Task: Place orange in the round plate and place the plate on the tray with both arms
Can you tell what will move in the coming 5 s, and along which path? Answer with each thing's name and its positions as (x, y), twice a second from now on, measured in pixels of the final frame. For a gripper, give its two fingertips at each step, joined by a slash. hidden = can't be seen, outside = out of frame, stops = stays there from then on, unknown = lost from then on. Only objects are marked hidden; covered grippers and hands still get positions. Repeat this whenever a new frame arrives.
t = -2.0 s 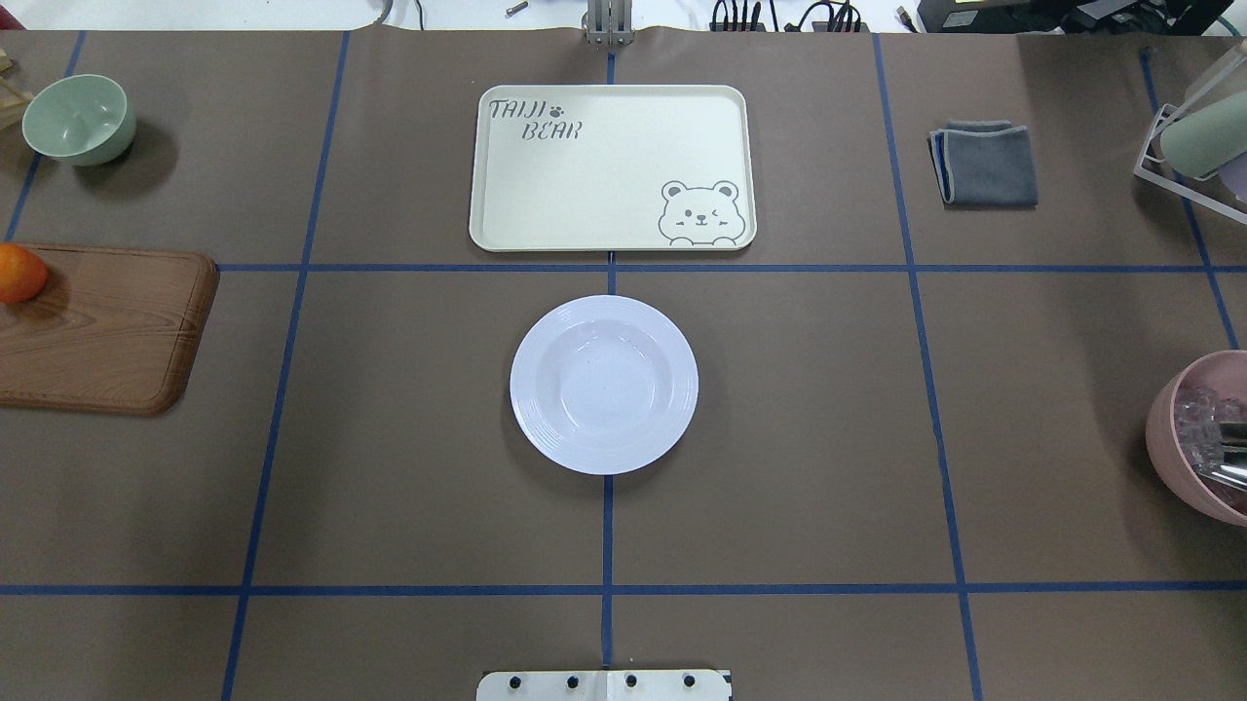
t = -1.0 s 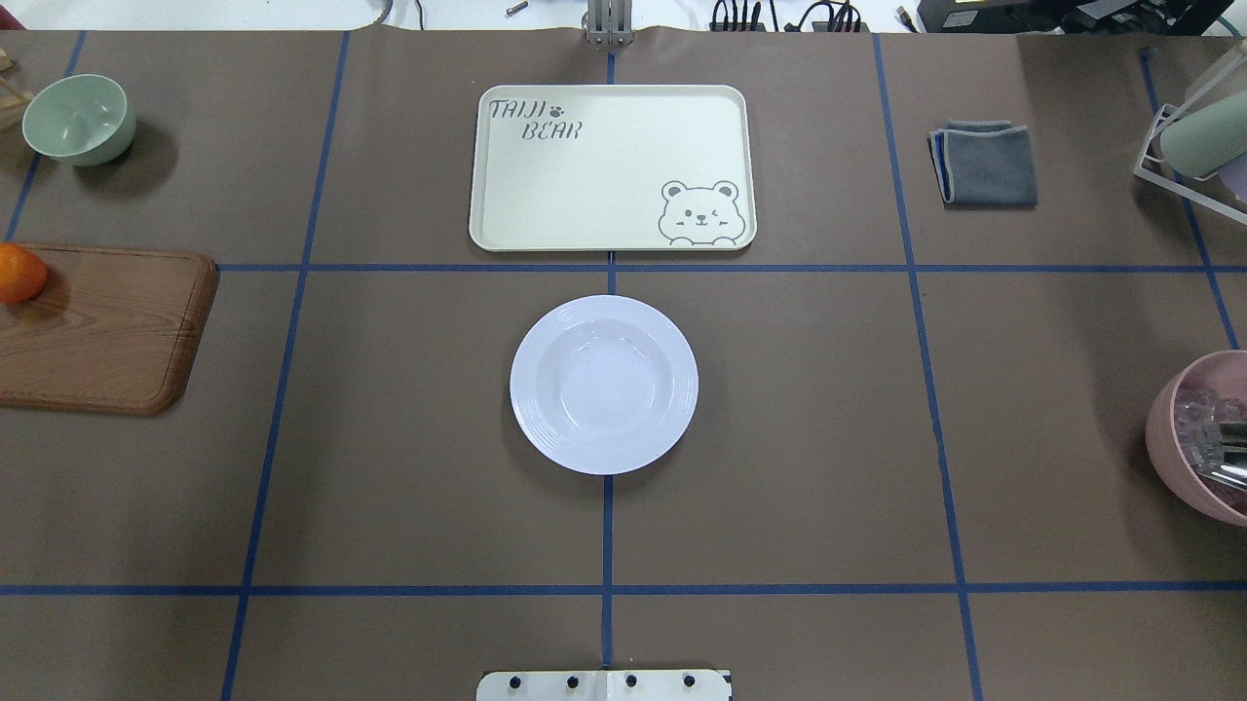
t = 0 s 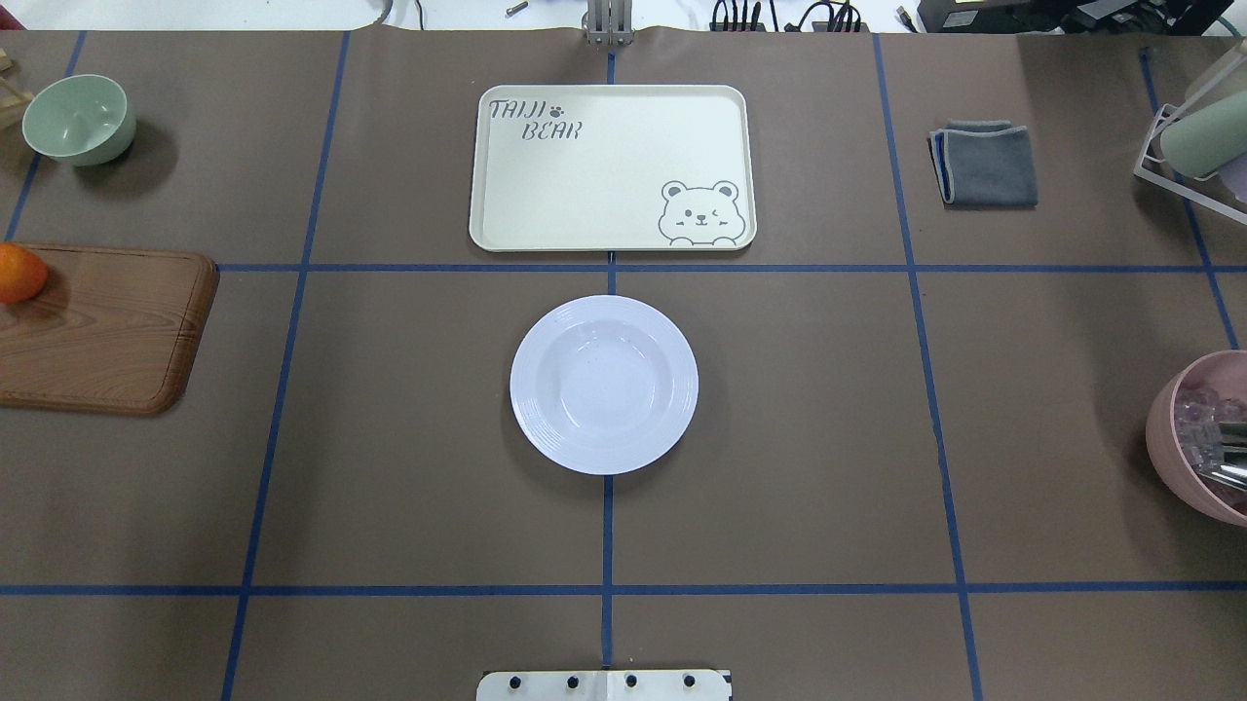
orange: (14, 273) (14, 273) (14, 273) (14, 273) (14, 273) (14, 273) (14, 273) (20, 271) (74, 257) (209, 268) (415, 321)
robot's left gripper: outside outside outside outside outside/(15, 264) outside/(22, 277) outside/(34, 284) outside/(37, 283) (27, 251)/(82, 253) (193, 277)/(250, 267) (447, 357)/(508, 340)
robot's right gripper: outside outside outside (1231, 297)/outside (1221, 302)/outside (1219, 303)/outside (1219, 304)/outside (1220, 304)/outside (1219, 304)/outside (1215, 307)/outside (1205, 311)/outside

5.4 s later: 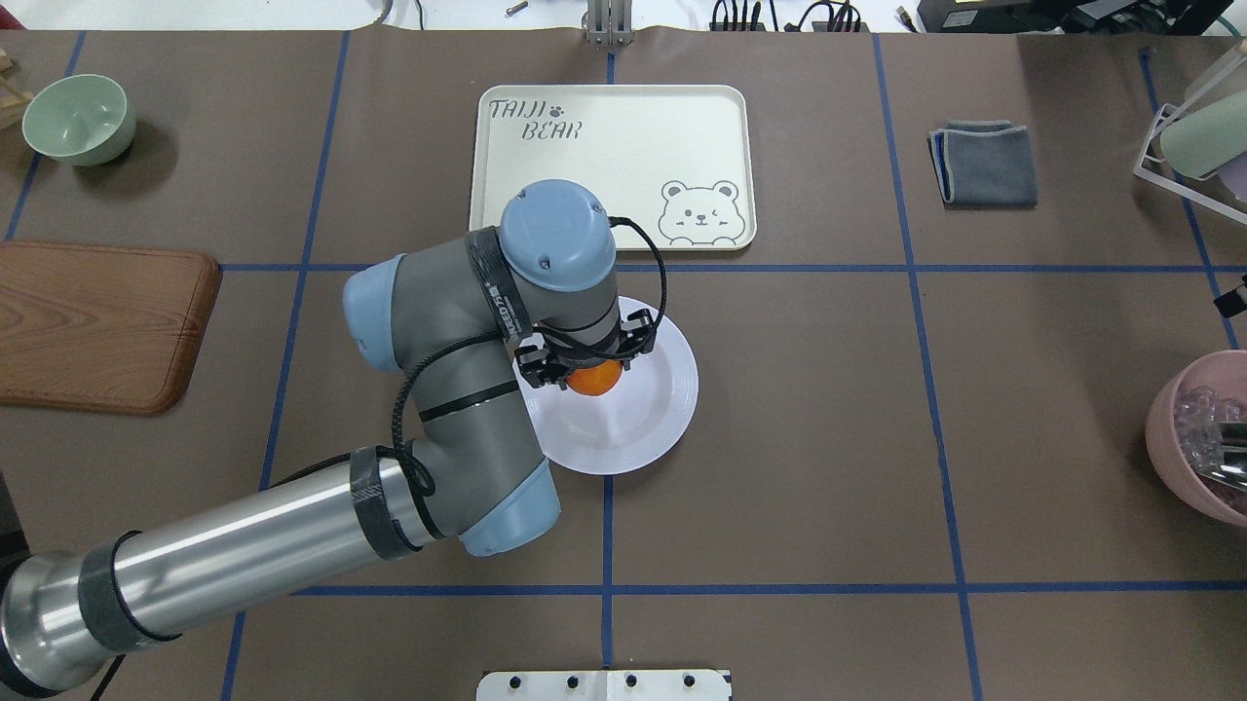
orange: (592, 366) (601, 374) (609, 381) stops
robot's left gripper: (561, 377)/(616, 360) (577, 390)/(632, 374) (571, 387)/(640, 368) (496, 355)/(569, 334) (357, 327)/(434, 313) (278, 307)/(356, 294) (272, 305)/(350, 292) (269, 306)/(347, 293) (259, 304)/(338, 290) stops
robot's right gripper: (1204, 311)/outside (1203, 310)/outside (1183, 304)/(1235, 294) (1033, 293)/(1089, 294) (802, 341)/(862, 354) (689, 362)/(738, 392) (670, 361)/(710, 396) (657, 362)/(695, 398) (648, 368)/(684, 403) (646, 373)/(681, 408) (644, 378)/(672, 408)

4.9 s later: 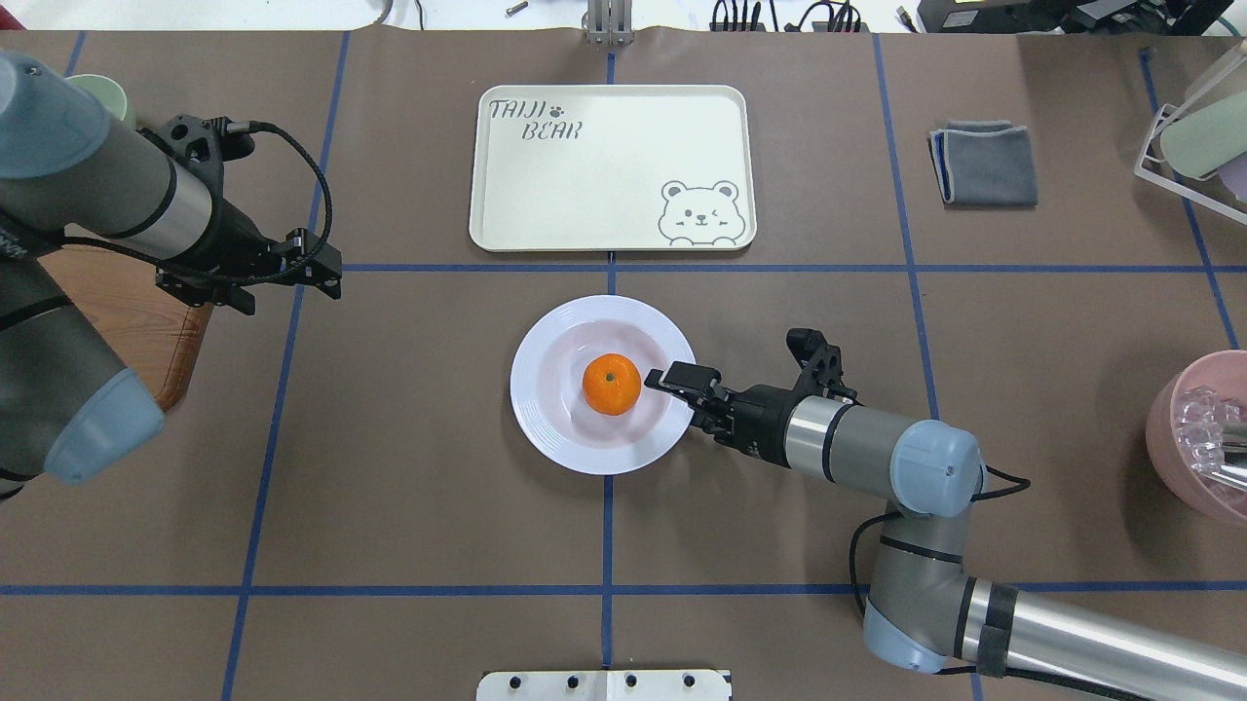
orange: (612, 384) (599, 377) (586, 370) (569, 318) (575, 253) (593, 185) (600, 139) stops
white round plate: (604, 384) (593, 378) (583, 372) (584, 331) (595, 273) (607, 205) (609, 158) stops
robot's left gripper: (253, 304)/(333, 290) (247, 304)/(327, 290) (246, 305)/(326, 290) (246, 304)/(325, 290) (246, 302)/(325, 288) (239, 295)/(319, 280) (224, 298)/(305, 282) stops
robot's right gripper: (645, 375)/(675, 408) (645, 385)/(659, 400) (643, 388)/(646, 391) (637, 357)/(638, 359) (651, 304)/(651, 306) (657, 246)/(657, 248) (637, 191)/(638, 194) (627, 189)/(628, 191) (618, 182)/(624, 208) (624, 224)/(641, 279) (683, 251)/(718, 297)

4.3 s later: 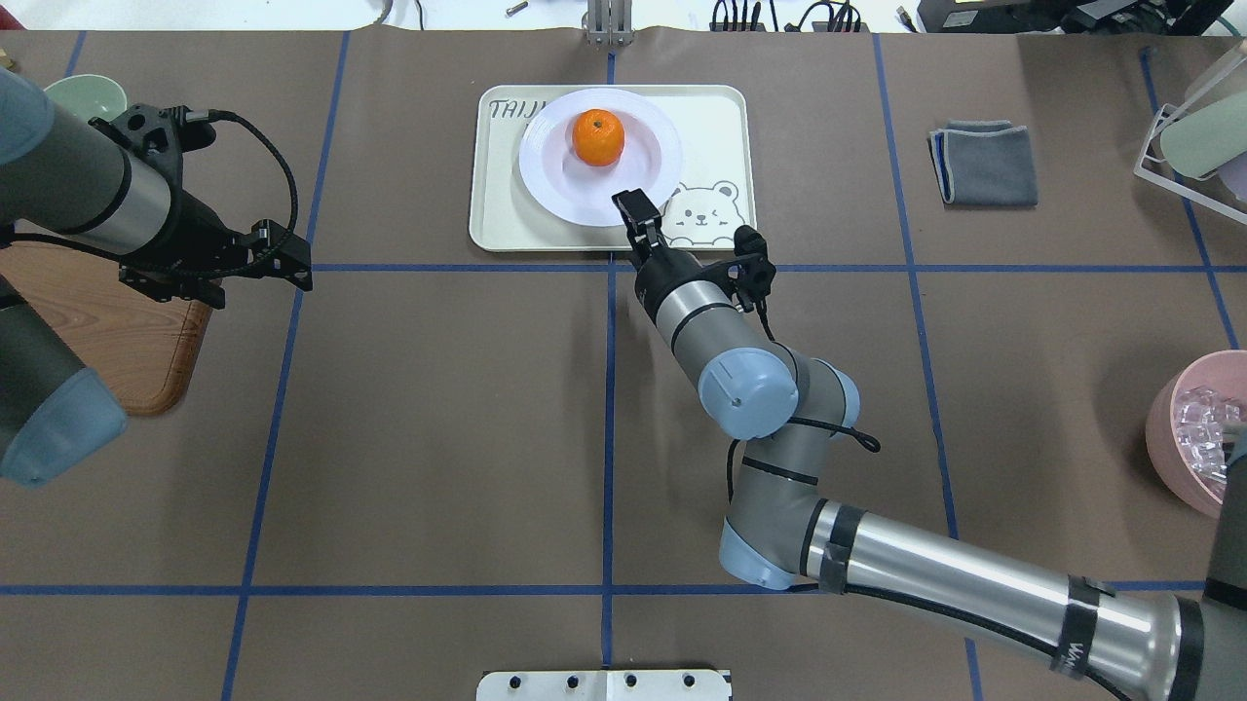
robot's left gripper: (224, 297)/(304, 282) (223, 298)/(303, 282) (206, 293)/(287, 281) (76, 265)/(161, 272) outside outside outside outside outside outside outside
robot's right gripper: (618, 200)/(630, 247) (642, 253)/(670, 303) (768, 219)/(810, 258) (948, 189)/(999, 208) (1132, 237)/(1186, 235) outside outside outside outside outside outside

